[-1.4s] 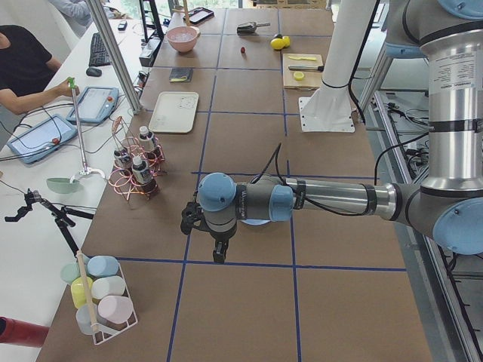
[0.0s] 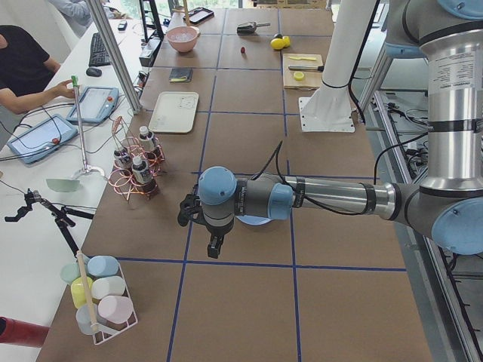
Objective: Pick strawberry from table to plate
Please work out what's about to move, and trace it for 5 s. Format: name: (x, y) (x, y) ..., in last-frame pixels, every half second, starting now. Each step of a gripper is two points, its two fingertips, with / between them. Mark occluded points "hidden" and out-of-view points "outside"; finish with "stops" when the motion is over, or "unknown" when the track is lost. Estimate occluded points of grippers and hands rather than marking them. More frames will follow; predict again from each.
blue plate: (255, 204) (255, 204) (255, 204) (255, 204) (255, 204) (254, 202) (254, 201) (247, 177) (244, 153) (245, 134) (247, 115)
left gripper: (213, 257)/(215, 250) (215, 247)/(217, 240) (217, 236)/(220, 230) (222, 232)/(225, 225) (229, 235)/(232, 228) (231, 231)/(233, 226) (232, 227)/(234, 223) (231, 203)/(233, 199) (232, 176)/(234, 173) (238, 154)/(239, 150) (243, 131)/(244, 128)

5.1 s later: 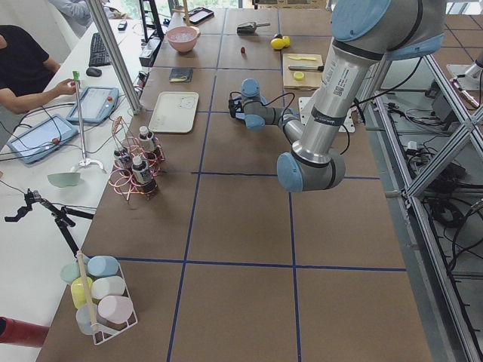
right gripper: outside outside outside outside outside (254, 17)/(254, 15) (248, 33)/(248, 30) (244, 44)/(244, 41) (243, 51)/(243, 47) stops

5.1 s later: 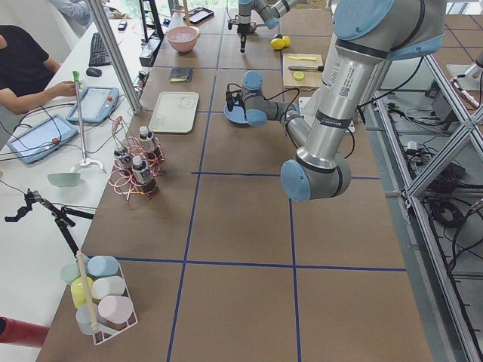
red strawberry: (243, 50) hidden hidden hidden hidden hidden hidden hidden hidden hidden (243, 110)
left gripper: (245, 121)/(246, 116) (243, 122)/(243, 117) (240, 123)/(241, 118) (241, 125)/(242, 120) (242, 126)/(243, 122) (242, 127)/(243, 123) (242, 128)/(243, 123) (242, 128)/(243, 124) (242, 128)/(243, 124) (232, 154)/(234, 149) (222, 179)/(225, 174)
right gripper: (242, 52)/(242, 49) (247, 69)/(247, 66) (251, 85)/(251, 83) (249, 93)/(249, 91) (247, 102)/(247, 99) (245, 106)/(245, 103) (244, 109)/(244, 106) (243, 111)/(243, 107) (244, 108)/(244, 104) (246, 77)/(246, 74) (248, 46)/(248, 43)

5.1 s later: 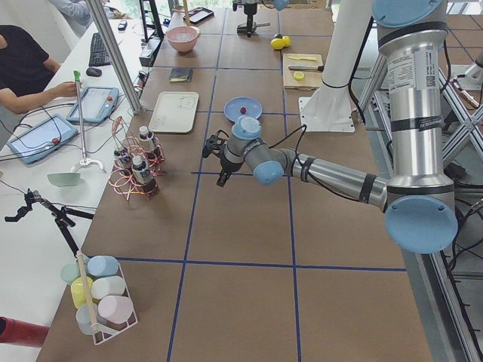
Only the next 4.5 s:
left gripper: (220, 186)/(222, 181) (216, 209)/(219, 203) (215, 242)/(217, 235) (220, 256)/(222, 249) (232, 265)/(233, 257) (232, 264)/(233, 257) (232, 264)/(233, 256) (232, 263)/(233, 255) stops
right gripper: (249, 38)/(249, 35) (251, 23)/(251, 20) outside outside outside outside outside outside outside outside

